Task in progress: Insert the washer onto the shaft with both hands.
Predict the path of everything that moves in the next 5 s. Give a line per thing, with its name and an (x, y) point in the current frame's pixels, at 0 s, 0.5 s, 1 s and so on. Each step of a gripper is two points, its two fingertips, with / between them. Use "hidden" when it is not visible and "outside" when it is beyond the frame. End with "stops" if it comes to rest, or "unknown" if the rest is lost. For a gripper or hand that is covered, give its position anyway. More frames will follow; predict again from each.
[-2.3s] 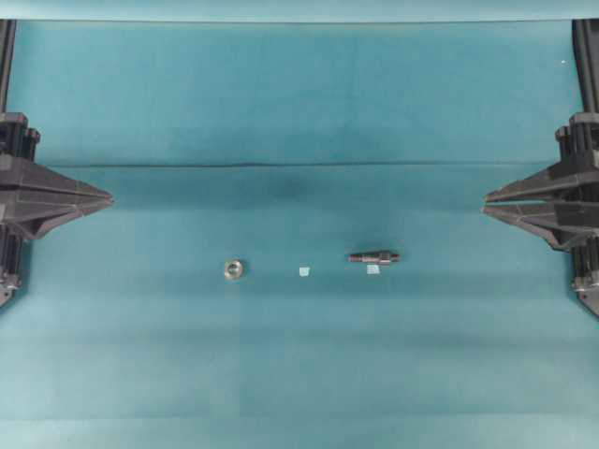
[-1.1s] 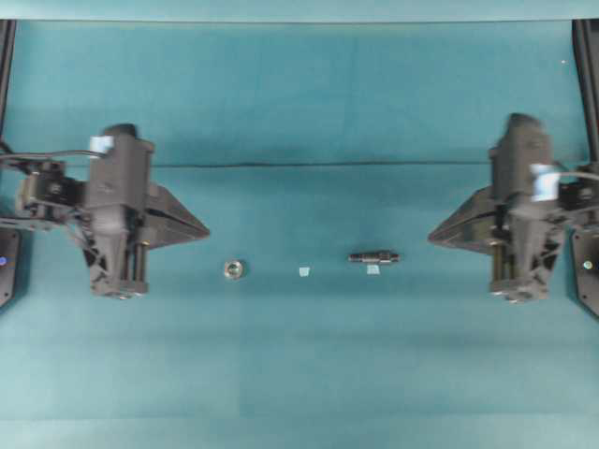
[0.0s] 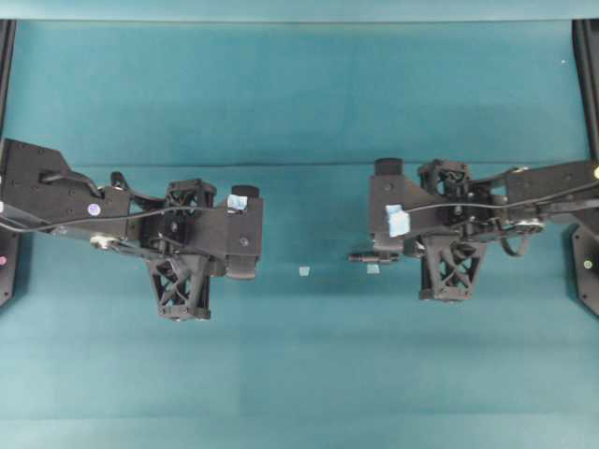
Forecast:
robot's left gripper: (235, 269)/(235, 271) (236, 267)/(236, 269) (236, 239)/(235, 289) (239, 241)/(237, 295) (238, 245)/(237, 298) (239, 246)/(237, 298) (238, 246)/(237, 298) (238, 247)/(237, 298) (238, 266)/(237, 288) stops
robot's right gripper: (403, 246)/(403, 246) (394, 245)/(394, 244) (391, 270)/(392, 223) (388, 278)/(388, 217) (385, 281)/(384, 223) (382, 283)/(382, 226) (383, 284)/(382, 226) (383, 282)/(382, 228) (387, 263)/(387, 248) (389, 260)/(389, 251) (390, 252)/(389, 245)

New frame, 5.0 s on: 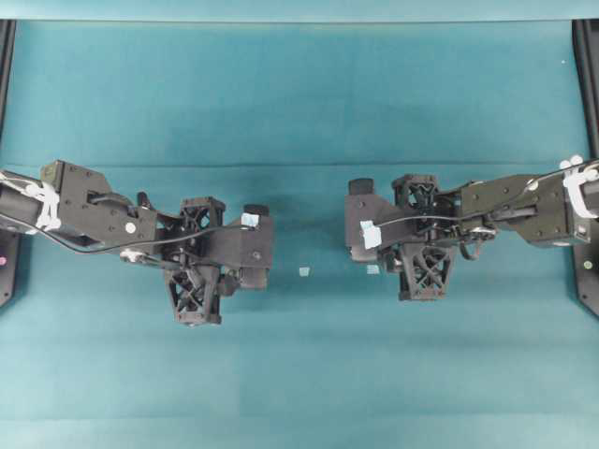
silver metal washer: (233, 269) (233, 269) (233, 269) hidden (262, 259) (271, 257) (282, 259) (294, 262) (301, 262) (305, 267) (304, 268)
dark threaded metal shaft: (374, 254) (374, 252) (373, 251) (372, 248) (365, 249) (362, 257) (358, 266) (349, 273) (342, 274) (335, 273) (332, 271)
robot's left gripper: (238, 266)/(237, 288) (238, 266)/(237, 288) (243, 265)/(242, 286) (256, 257)/(255, 280) (265, 252)/(264, 275) (275, 247)/(274, 271) (288, 247)/(287, 271) (296, 252)/(296, 275) (303, 253)/(303, 276) (307, 259)/(307, 282) (306, 260)/(306, 283)
robot's right gripper: (390, 252)/(389, 245) (389, 251)/(389, 245) (387, 252)/(387, 246) (383, 247)/(382, 241) (373, 250)/(372, 244) (374, 258)/(374, 252) (367, 274)/(367, 268) (357, 276)/(357, 270) (350, 276)/(350, 270) (344, 275)/(344, 269) (342, 273)/(342, 267)

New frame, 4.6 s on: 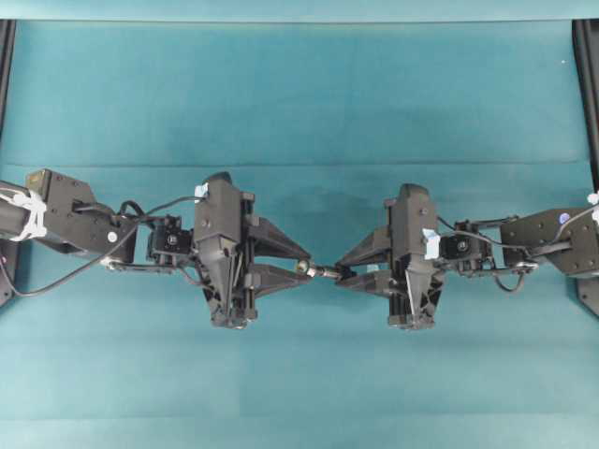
silver metal washer: (306, 268) (303, 268) (301, 267) (306, 267) (317, 268) (324, 269) (330, 270) stops
robot's left gripper: (307, 259)/(308, 282) (302, 260)/(303, 283) (302, 257)/(303, 280) (305, 257)/(305, 280) (318, 260)/(319, 283) (323, 261)/(324, 284) (332, 265)/(333, 287) (331, 266)/(332, 288) (330, 259)/(333, 296) (330, 256)/(333, 302) (319, 240)/(324, 287)

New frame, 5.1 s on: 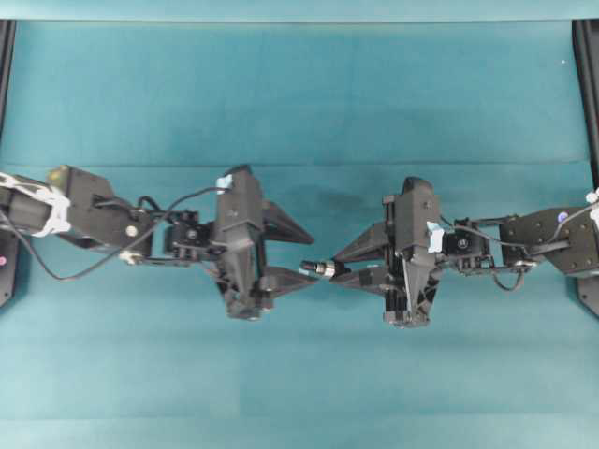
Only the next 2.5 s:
robot's left gripper: (313, 241)/(318, 287) (281, 239)/(285, 286) (265, 240)/(268, 286) stops

